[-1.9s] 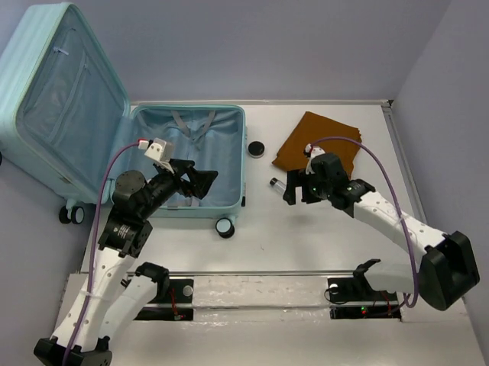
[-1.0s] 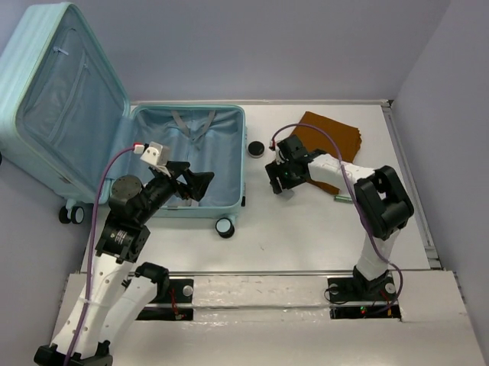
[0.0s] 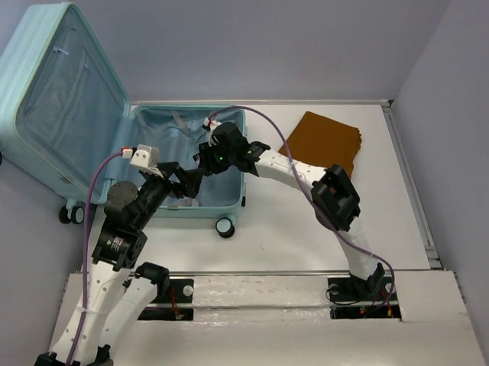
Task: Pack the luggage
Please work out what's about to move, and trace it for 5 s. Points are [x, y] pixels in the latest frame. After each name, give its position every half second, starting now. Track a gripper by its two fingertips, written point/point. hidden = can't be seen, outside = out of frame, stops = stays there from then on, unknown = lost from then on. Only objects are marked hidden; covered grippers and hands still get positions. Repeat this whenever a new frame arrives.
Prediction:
small clear bottle with black cap: [204, 159] hidden hidden hidden hidden [185, 175] hidden hidden hidden hidden hidden
round black jar: hidden hidden [256, 149] [256, 149] [251, 150] [230, 154] [201, 178] [190, 190] [186, 193] stops
thin white stick with black cap: [244, 194] [244, 194] [244, 194] [244, 194] [244, 194] [244, 194] [244, 194] [244, 194] [244, 194] [249, 194] [257, 194]
robot's right gripper: [197, 172]/[204, 169] [195, 164]/[211, 158] [267, 141]/[285, 135] [253, 156]/[268, 146] [255, 155]/[267, 148] [219, 129]/[237, 117] [264, 180]/[272, 177] [249, 192]/[259, 190] [241, 200]/[251, 197] [249, 195]/[256, 194] [252, 194]/[254, 193]

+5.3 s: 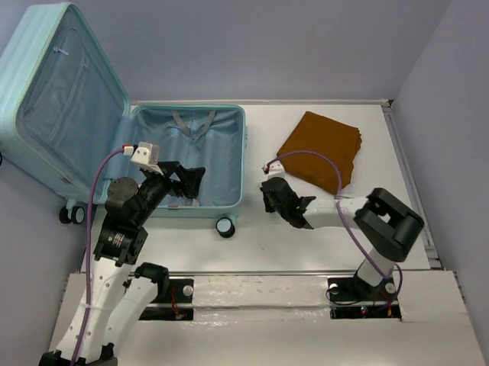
thin white stick with black cap: [264, 194] [247, 153] [216, 163] [197, 178] [197, 178] [197, 178] [197, 178] [197, 178] [197, 178] [197, 178] hidden
small green tube: [345, 199] hidden hidden [345, 199] [345, 199] [344, 200] [337, 197] [281, 182] [197, 167] [182, 167] hidden
robot's left gripper: [180, 162]/[204, 167] [179, 162]/[203, 167] [178, 162]/[203, 168] [186, 167]/[210, 177] [188, 171]/[211, 184] [187, 171]/[210, 185] [185, 172]/[208, 185] [181, 169]/[205, 177] [180, 167]/[205, 172] [202, 171]/[224, 175] [213, 166]/[235, 169]
robot's right gripper: [266, 197]/[267, 197] [248, 162]/[250, 161] [240, 157]/[262, 151] [340, 194]/[355, 205] [348, 192]/[359, 204] [346, 196]/[355, 205] [335, 203]/[338, 206] [280, 162]/[283, 162] [241, 138]/[262, 139] [343, 141]/[361, 154] [336, 142]/[343, 148]

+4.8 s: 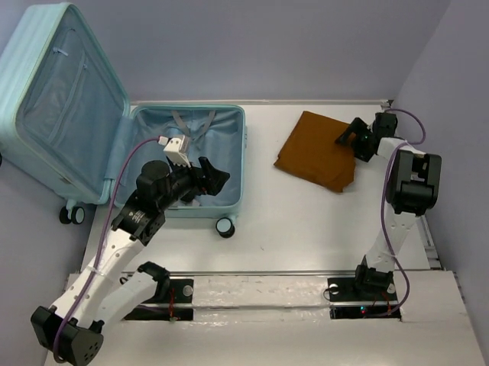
folded brown cloth: [319, 151] [310, 162] [309, 184] [309, 188] [310, 188] [305, 167] [269, 124] [196, 161] [200, 162] stops
robot's left gripper: [207, 170]/[229, 174] [230, 164]/[252, 169] [279, 155]/[302, 162] [268, 172]/[290, 178] [286, 175]/[299, 177] [292, 174]/[294, 174] [243, 111]/[245, 111] [121, 122]/[148, 107] [49, 210]/[72, 179] [52, 196]/[72, 172] [56, 172]/[56, 172]
robot's right gripper: [337, 141]/[352, 154] [334, 154]/[336, 155] [336, 182]/[337, 183] [335, 181]/[337, 182] [336, 181]/[337, 182] [335, 176]/[336, 177] [294, 113]/[296, 114] [202, 137]/[214, 140] [202, 129]/[219, 131] [228, 139]/[241, 134] [242, 157]/[255, 154]

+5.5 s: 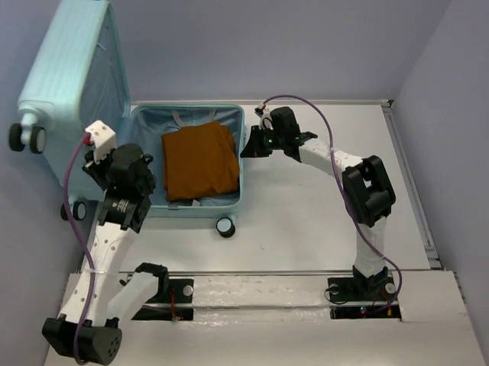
light blue suitcase: [128, 126] [152, 136] [175, 147] [183, 151] [188, 152] [215, 152] [229, 152] [235, 152] [235, 152] [233, 152] [228, 146]
robot's left gripper: [86, 166]/[86, 166] [193, 174]/[222, 184] [158, 123]/[183, 119] [82, 132]/[91, 121] [124, 174]/[128, 163] [158, 184]/[164, 175] [159, 171]/[175, 161] [153, 86]/[173, 76] [151, 87]/[166, 77] [159, 129]/[174, 120] [170, 192]/[187, 186]
robot's right gripper: [241, 155]/[241, 155] [250, 155]/[250, 155] [289, 157]/[289, 157] [284, 164]/[284, 164] [279, 149]/[279, 149] [268, 123]/[271, 124] [267, 85]/[285, 87] [281, 130]/[281, 130] [288, 207]/[288, 207] [282, 180]/[282, 180] [270, 100]/[286, 102]

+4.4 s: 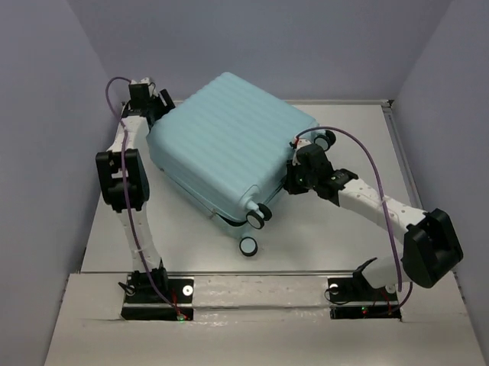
light blue suitcase: [235, 153] [229, 147] [234, 151] [236, 153] [236, 153] [236, 153] [238, 151] [241, 147] [245, 143] stops
robot's left gripper: [169, 123]/[183, 115] [160, 183]/[177, 175] [197, 202]/[212, 200] [203, 176]/[210, 177] [222, 219]/[225, 219] [234, 216]/[237, 216] [236, 215]/[240, 216] [242, 214]/[246, 214] [254, 196]/[257, 196] [254, 182]/[258, 183] [238, 203]/[243, 204]
robot's right gripper: [281, 186]/[281, 186] [273, 114]/[288, 114] [247, 86]/[259, 89] [284, 141]/[284, 141] [287, 210]/[291, 209] [276, 213]/[278, 208] [278, 212]/[279, 207] [277, 209]/[277, 209] [266, 240]/[266, 240] [251, 237]/[254, 235] [290, 215]/[301, 214]

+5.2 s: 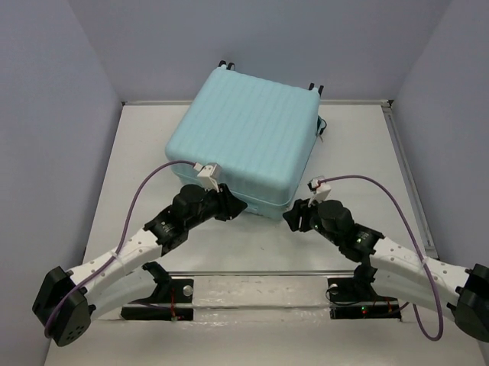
robot's left gripper: [241, 203]/[246, 204] [248, 201]/[252, 202] [257, 192]/[262, 193] [259, 186]/[265, 187] [183, 110]/[206, 105] [153, 133]/[169, 119] [177, 158]/[189, 144] [175, 193]/[189, 180] [174, 188]/[192, 176] [173, 171]/[187, 162] [184, 188]/[195, 183]
robot's right gripper: [283, 213]/[294, 209] [281, 210]/[282, 210] [277, 217]/[277, 217] [251, 208]/[251, 208] [262, 229]/[276, 222] [323, 187]/[323, 187] [305, 155]/[305, 155] [293, 134]/[300, 135] [310, 116]/[322, 119] [309, 189]/[313, 188] [308, 184]/[314, 183]

